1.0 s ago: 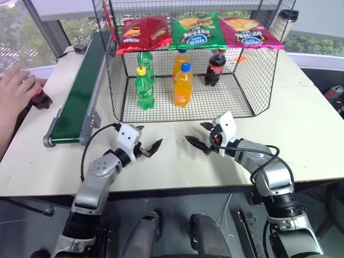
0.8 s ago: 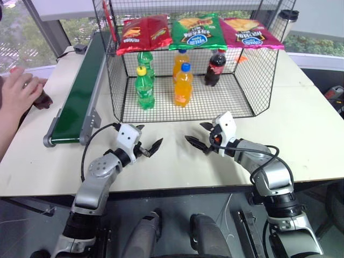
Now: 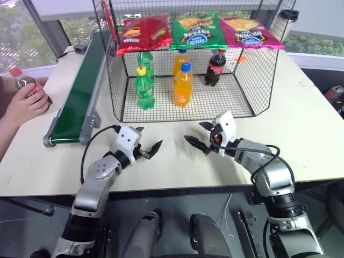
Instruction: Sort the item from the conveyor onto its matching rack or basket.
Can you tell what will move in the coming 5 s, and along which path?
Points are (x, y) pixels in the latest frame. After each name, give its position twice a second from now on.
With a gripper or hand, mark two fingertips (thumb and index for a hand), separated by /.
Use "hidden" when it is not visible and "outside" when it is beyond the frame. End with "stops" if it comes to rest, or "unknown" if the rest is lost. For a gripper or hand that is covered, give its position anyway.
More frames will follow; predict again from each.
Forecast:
cola bottle with red cap: (32, 90) (30, 71) (76, 40) (85, 43) (78, 56) (71, 70) (68, 85) (64, 99) (131, 97) (180, 129) (187, 130)
left gripper: (145, 127)/(163, 140) (145, 126)/(164, 140) (130, 109)/(153, 121) (105, 107)/(131, 115) (70, 109)/(99, 111) (42, 111)/(74, 108) (52, 109)/(82, 106) (62, 108)/(90, 104) (126, 105)/(149, 112) (177, 135)/(190, 147) (182, 133)/(195, 148)
right gripper: (184, 135)/(198, 123) (183, 135)/(198, 123) (173, 132)/(185, 115) (168, 134)/(179, 114) (167, 137)/(176, 116) (167, 139)/(175, 118) (168, 138)/(177, 117) (169, 138)/(178, 117) (171, 128)/(181, 107) (172, 121)/(183, 103) (177, 116)/(182, 106)
person's hand: (34, 84)/(43, 91) (32, 63)/(41, 69) (76, 33)/(84, 34) (76, 44)/(84, 41) (57, 69)/(64, 63) (42, 89)/(48, 79) stops

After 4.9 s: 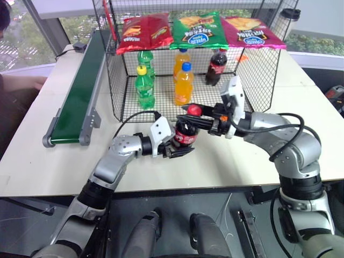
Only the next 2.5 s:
cola bottle with red cap: (187, 131) (190, 128) (211, 100) (220, 91) (219, 90) (217, 89)
left gripper: (182, 135)/(195, 148) (182, 124)/(195, 146) (166, 119)/(183, 135) (159, 117)/(177, 130) (158, 117)/(176, 129) (153, 119)/(172, 131)
right gripper: (176, 117)/(181, 107) (179, 113)/(186, 104) (206, 83)/(214, 77) (214, 74)/(223, 68) (214, 71)/(229, 64) (205, 108)/(222, 99)

